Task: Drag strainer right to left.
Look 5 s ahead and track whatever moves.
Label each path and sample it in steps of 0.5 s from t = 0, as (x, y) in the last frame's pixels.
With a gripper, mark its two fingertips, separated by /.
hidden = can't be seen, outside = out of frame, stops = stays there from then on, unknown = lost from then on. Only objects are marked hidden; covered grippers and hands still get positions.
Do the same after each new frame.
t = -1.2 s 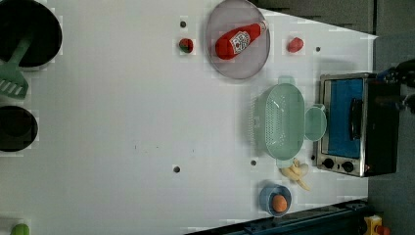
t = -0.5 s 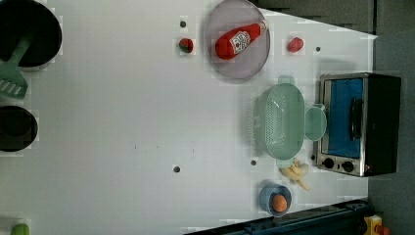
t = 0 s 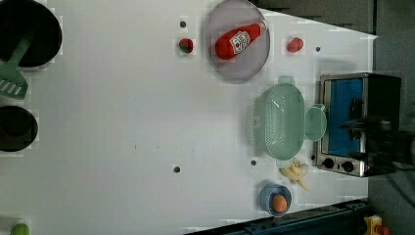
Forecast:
green oval strainer: (279, 121) (279, 121) (279, 121) (279, 121) (277, 121) (265, 123) (246, 127) (230, 133) (223, 124) (200, 126) (181, 130)
black robot gripper: (340, 126)/(348, 155) (292, 125)/(301, 152) (275, 111)/(279, 137) (265, 112)/(266, 139) (264, 110)/(264, 138) (251, 112)/(250, 142) (229, 117)/(229, 150) (213, 119)/(215, 153) (202, 104)/(202, 139) (176, 108)/(177, 142) (154, 114)/(156, 147)

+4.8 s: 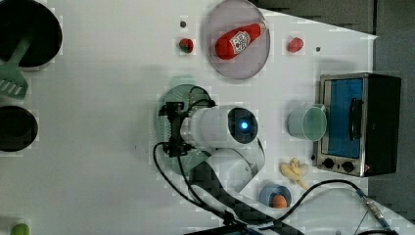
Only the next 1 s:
green oval strainer: (185, 129) (175, 132) (170, 134)
black robot gripper: (159, 112)/(161, 146) (147, 116)/(149, 149) (158, 128)/(165, 162)

